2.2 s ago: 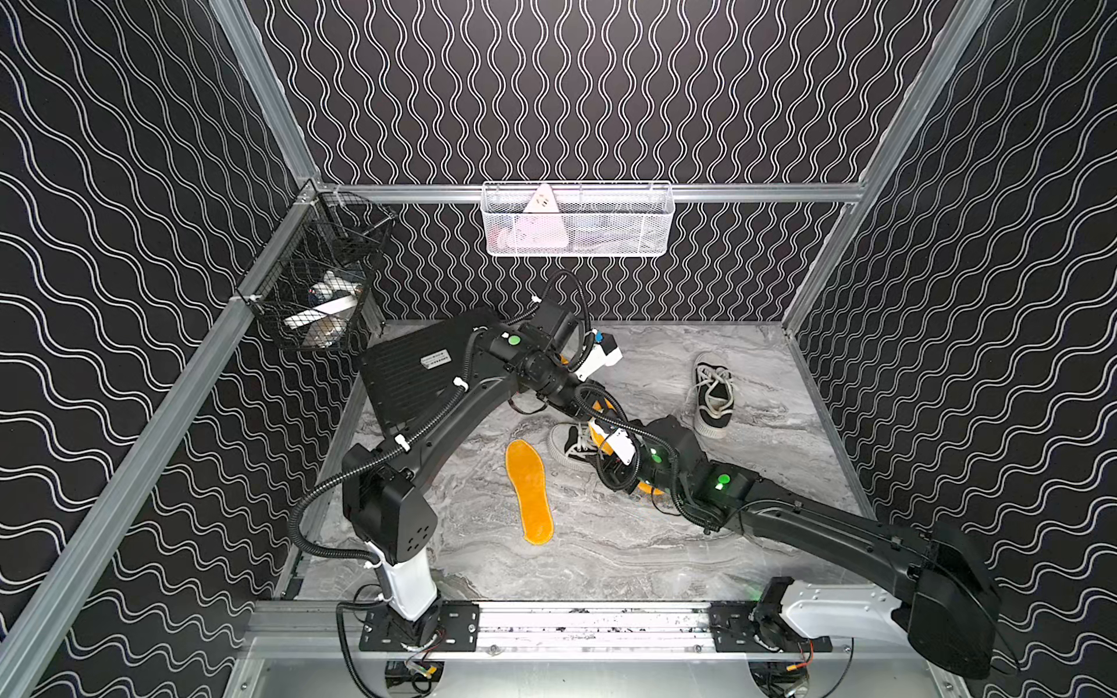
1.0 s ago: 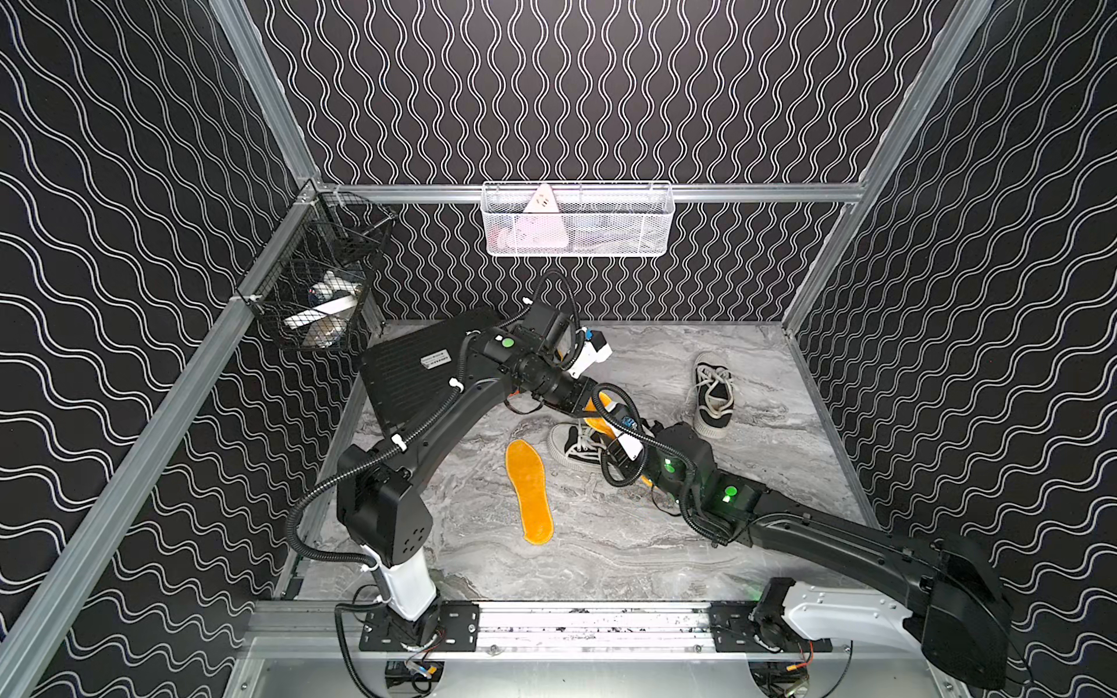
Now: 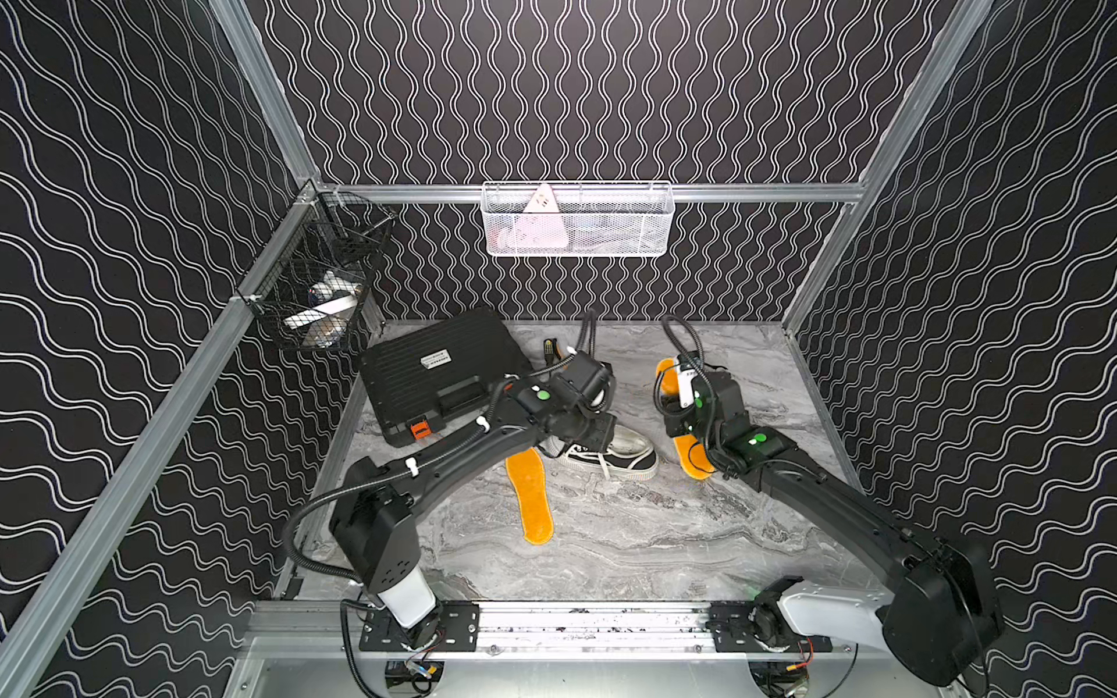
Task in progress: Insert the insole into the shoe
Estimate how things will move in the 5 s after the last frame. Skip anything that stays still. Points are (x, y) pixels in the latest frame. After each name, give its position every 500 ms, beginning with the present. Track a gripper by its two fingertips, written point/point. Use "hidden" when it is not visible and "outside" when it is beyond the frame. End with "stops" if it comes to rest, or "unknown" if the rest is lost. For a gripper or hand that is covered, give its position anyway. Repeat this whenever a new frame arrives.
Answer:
orange insole: (682, 419) (692, 424) (693, 432) (679, 458) (663, 491) (650, 504) (646, 492) (648, 490) (647, 490) (641, 487) (634, 487)
robot's left gripper: (589, 429)/(612, 437) (590, 436)/(615, 445) (590, 434)/(605, 438) (596, 428)/(598, 429) (599, 431)/(600, 432) (605, 434)/(606, 435) (612, 445)/(614, 446) stops
robot's right gripper: (664, 398)/(681, 395) (674, 400)/(690, 400) (673, 409)/(689, 409) (646, 440)/(660, 439) (633, 474)/(645, 472) (620, 488)/(633, 486) (612, 472)/(628, 469) (604, 470)/(623, 461) (612, 467)/(639, 458) (637, 476)/(648, 476) (625, 474)/(629, 475)

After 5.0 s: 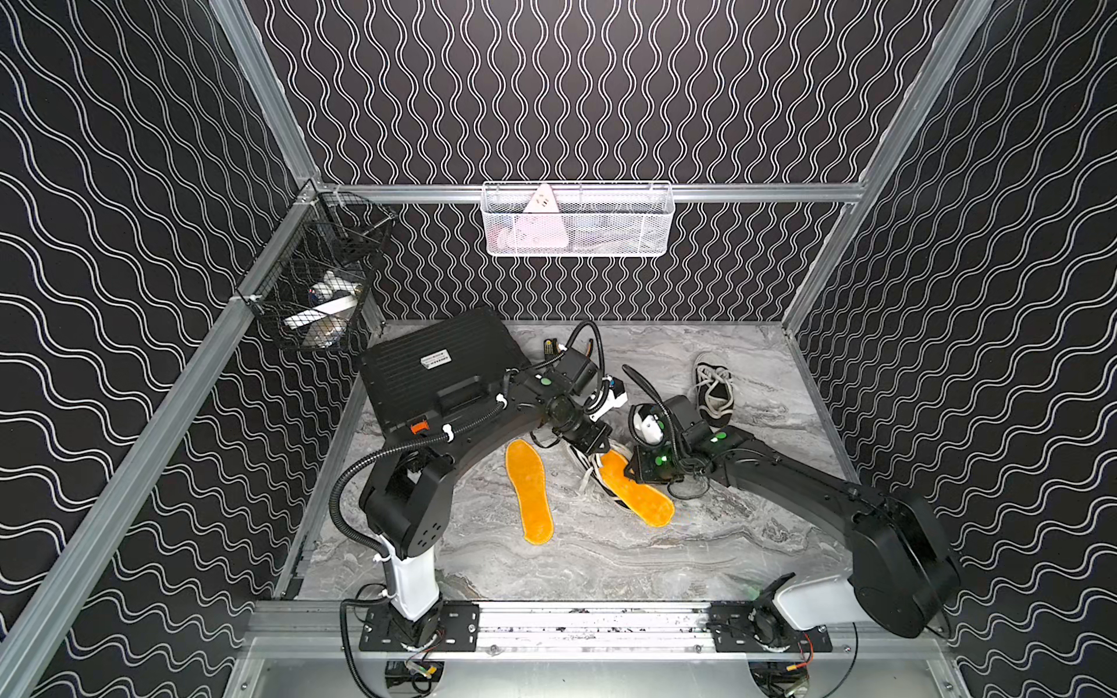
orange insole: (634, 487) (631, 482) (629, 477) (626, 472) (620, 468) (615, 463) (612, 462) (611, 463) (610, 464) (606, 462) (602, 457)
robot's right gripper: (624, 473)/(629, 473) (619, 461)/(622, 462) (625, 461)/(628, 462) (612, 447)/(614, 448) (617, 437)/(637, 442) (639, 463)/(648, 465) (627, 461)/(631, 462) (625, 462)/(629, 462) (626, 457)/(629, 457) (625, 456)/(642, 455) (632, 450)/(660, 449)

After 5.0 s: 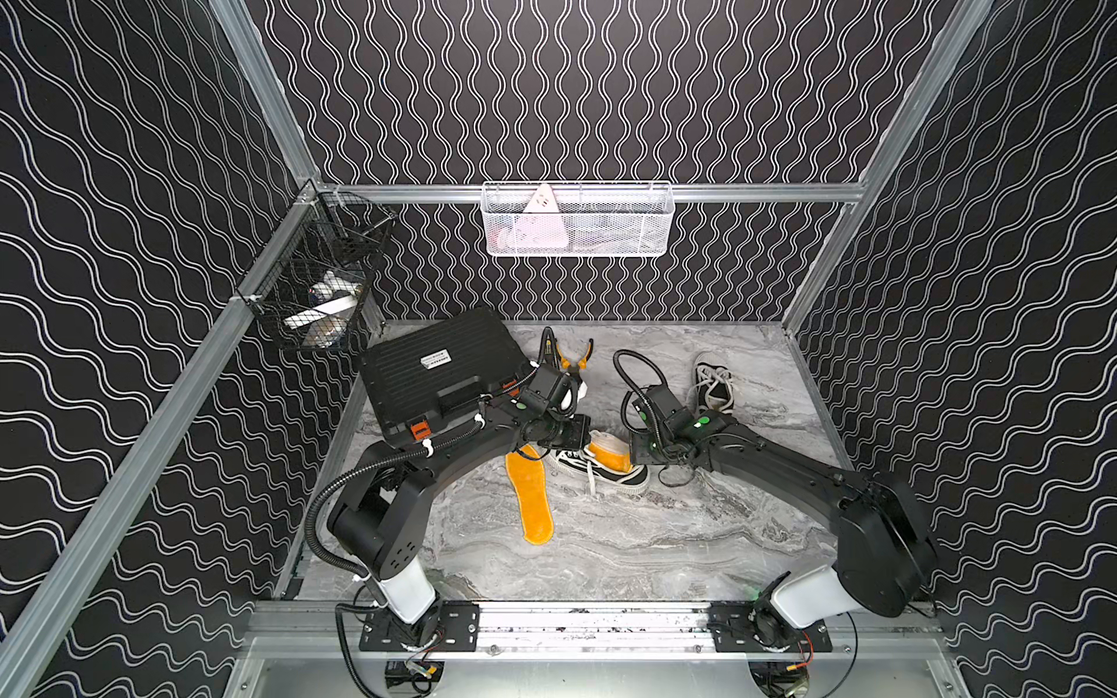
orange insole: (602, 457) (602, 456) (602, 454) (603, 454) (609, 457) (615, 462) (621, 466) (623, 464) (621, 466) (627, 459) (638, 426)
black and white sneaker: (597, 461) (597, 458) (595, 455) (596, 455) (602, 458) (610, 463) (618, 467) (620, 469) (620, 473) (623, 462) (634, 431)
robot's left gripper: (588, 440)/(590, 440) (589, 438)/(591, 438) (588, 435)/(590, 435) (591, 434)/(592, 434) (592, 432)/(594, 432) (603, 436)/(605, 437) (620, 445)/(621, 445) (613, 436)/(619, 440) (608, 425)/(622, 433) (567, 437)/(587, 442) (565, 427)/(586, 429)
robot's right gripper: (632, 449)/(660, 448) (630, 458)/(655, 457) (635, 459)/(657, 458) (631, 462)/(657, 460) (638, 467)/(651, 466) (629, 454)/(652, 458) (631, 471)/(644, 473) (630, 466)/(643, 471) (624, 457)/(642, 463) (636, 445)/(645, 448) (650, 414)/(656, 417)

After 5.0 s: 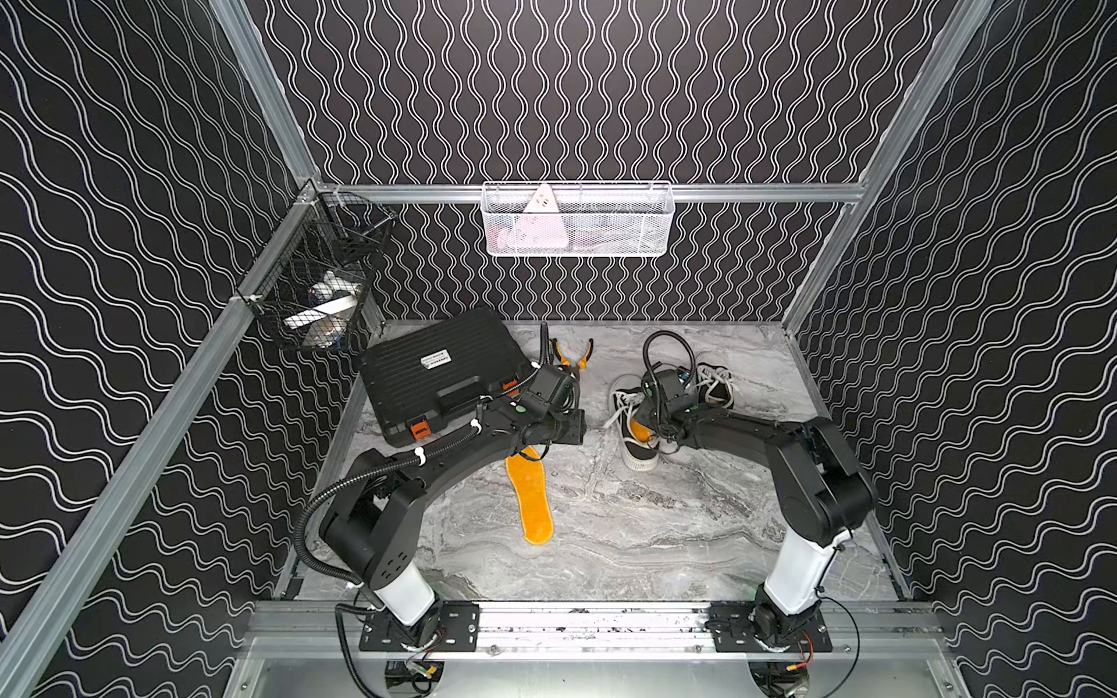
orange insole: (639, 424) (617, 411) (613, 410) (613, 410) (613, 410) (613, 410) hidden hidden hidden (607, 410) (607, 410)
black and white sneaker: (635, 429) (615, 415) (611, 414) stops
black and white sneaker: (714, 396) (714, 396) (714, 396) (714, 396) (697, 415) (677, 439) (677, 440) (671, 446) (663, 458) (656, 476) (656, 480)
robot's left gripper: (565, 426)/(585, 428) (558, 412)/(579, 412) (558, 409)/(578, 409) (559, 409)/(579, 409) (574, 411)/(594, 413) (612, 432)/(633, 439) (650, 441)/(673, 451) (659, 433)/(681, 443) (650, 445)/(652, 446) (627, 481)/(640, 485) (648, 465)/(659, 474)
robot's right gripper: (648, 412)/(653, 414) (618, 399)/(631, 406) (690, 361)/(710, 371) (701, 390)/(716, 396) (674, 414)/(680, 415) (668, 437)/(685, 443) (687, 436)/(702, 441) (696, 443)/(698, 444) (694, 451)/(696, 452) (672, 476)/(680, 478) (679, 454)/(703, 463)

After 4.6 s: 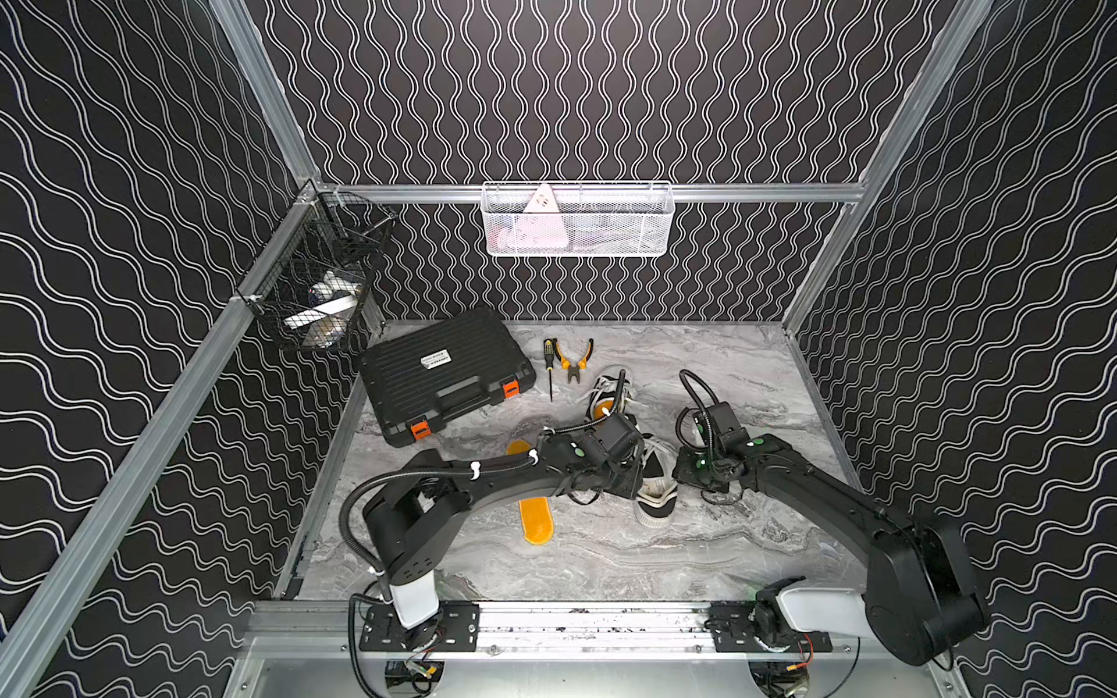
black and white sneaker: (654, 480) (656, 480) (658, 480) (657, 480) (655, 480) (651, 480) (655, 489) (654, 488) (647, 486) (636, 487) (631, 487)
robot's left gripper: (621, 477)/(642, 484) (659, 477)/(667, 485) (651, 477)/(663, 493) (655, 461)/(667, 479) (647, 463)/(659, 482) (657, 466)/(657, 466) (661, 456)/(662, 458) (661, 460)/(662, 461) (643, 472)/(644, 473) (609, 468)/(610, 468) (613, 464)/(614, 464)
robot's right gripper: (674, 474)/(686, 477) (696, 446)/(720, 458) (705, 434)/(727, 447) (702, 435)/(724, 447) (704, 433)/(726, 446) (710, 430)/(733, 443) (707, 445)/(730, 458) (667, 487)/(688, 499) (671, 462)/(679, 466) (657, 456)/(679, 463) (651, 487)/(674, 493)

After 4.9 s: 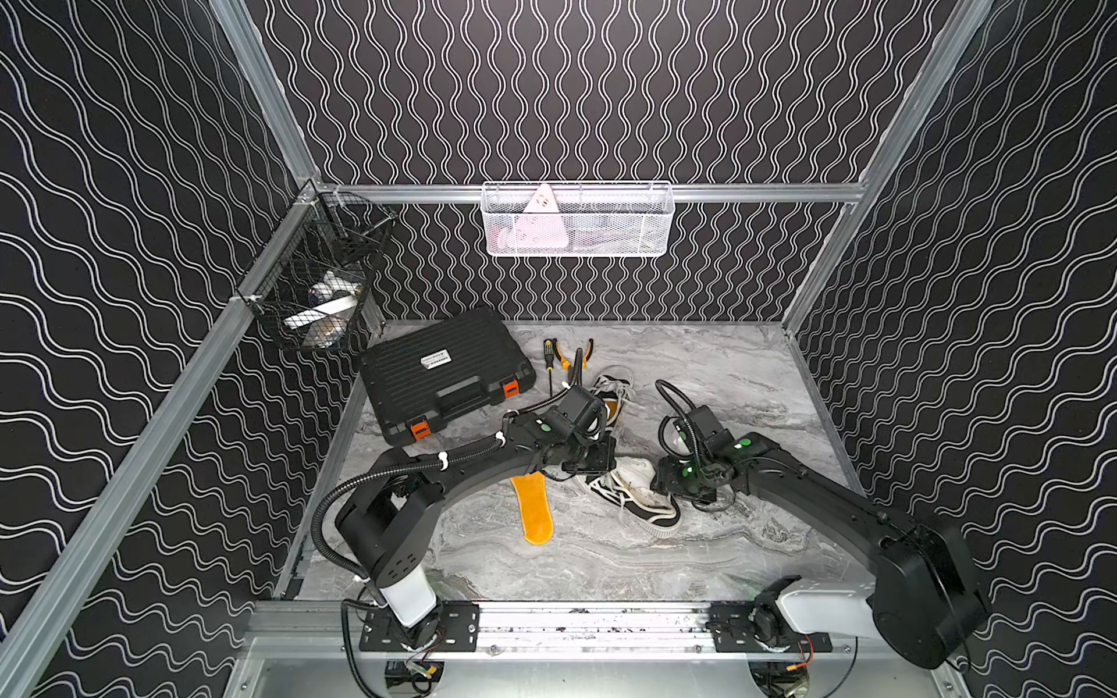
orange insole: (529, 490) (529, 490) (529, 490) (529, 490) (529, 490) (529, 490) (528, 489) (528, 479) (538, 462) (554, 454) (567, 459)
robot's left gripper: (613, 464)/(614, 464) (598, 461)/(600, 461) (597, 473)/(599, 473) (589, 468)/(590, 468) (580, 457)/(598, 461) (526, 454)/(551, 452) (501, 472)/(524, 467) (510, 464)/(512, 464) (521, 425)/(522, 425) (537, 422)/(538, 422) (540, 408)/(565, 410)
robot's right gripper: (652, 487)/(676, 493) (662, 480)/(672, 482) (651, 465)/(670, 465) (666, 468)/(672, 468) (651, 456)/(671, 456) (653, 455)/(675, 455) (644, 455)/(664, 455) (638, 450)/(659, 450) (599, 444)/(617, 446) (564, 433)/(570, 435) (579, 424)/(579, 424)

